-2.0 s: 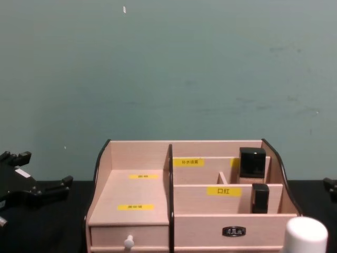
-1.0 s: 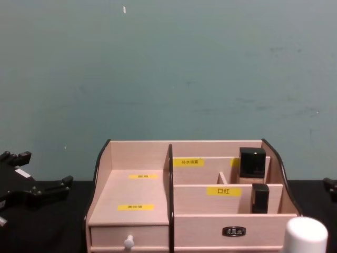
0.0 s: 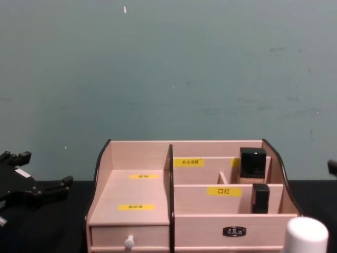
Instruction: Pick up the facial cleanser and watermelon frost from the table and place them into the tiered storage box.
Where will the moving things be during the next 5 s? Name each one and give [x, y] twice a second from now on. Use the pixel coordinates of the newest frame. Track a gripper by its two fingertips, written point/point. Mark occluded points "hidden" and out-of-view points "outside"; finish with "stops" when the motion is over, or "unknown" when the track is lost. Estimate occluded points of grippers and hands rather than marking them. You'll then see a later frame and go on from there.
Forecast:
white spray bottle: [305, 238] [305, 238] [305, 238] [305, 238] [305, 238] [305, 238] [305, 238] [305, 238] [305, 238] [292, 222] [250, 162]
robot's right gripper: [334, 163]/outside outside [334, 160]/outside [321, 238]/outside outside/[327, 231] outside/[313, 245] outside outside outside outside/[279, 239] [226, 148]/[248, 133]

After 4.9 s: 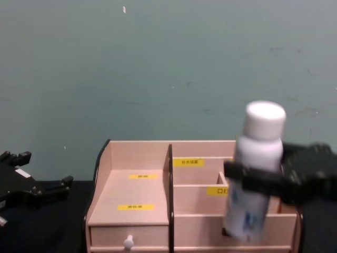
white spray bottle: [255, 171] [229, 126] [212, 122] [202, 130] [201, 135] [199, 144] [200, 151] [204, 160] stops
robot's right gripper: [230, 166]/[250, 150] [207, 114]/[230, 103] [191, 117]/[212, 106] [182, 127]/[202, 116] [182, 131]/[202, 120] [180, 140]/[200, 129] [181, 145]/[201, 135] [177, 147]/[205, 132] [191, 121]/[224, 104] [195, 72]/[231, 55] [201, 214]/[229, 176]

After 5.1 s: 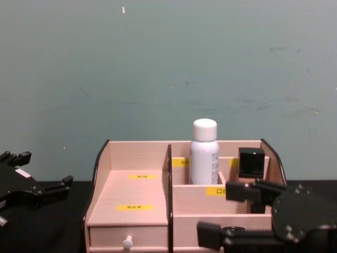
clear cream jar with blue lid: hidden hidden hidden hidden hidden hidden hidden hidden hidden [146, 233] [135, 193]
robot's right gripper: [201, 228]/[229, 187] outside/[229, 233] outside/[214, 252] outside outside outside outside outside outside [120, 241]/[143, 210] [99, 177]/[124, 153]

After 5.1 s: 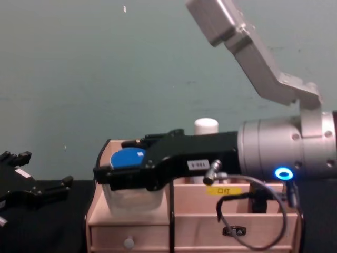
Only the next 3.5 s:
clear cream jar with blue lid: [133, 182] [138, 170] [139, 177] [140, 186] [140, 192] stops
robot's right gripper: [100, 171]/[124, 147] [108, 161]/[131, 139] [109, 166]/[131, 146] [112, 174]/[133, 154] [108, 177]/[137, 150] [110, 140]/[143, 112] [179, 89]/[219, 63] [306, 118]/outside

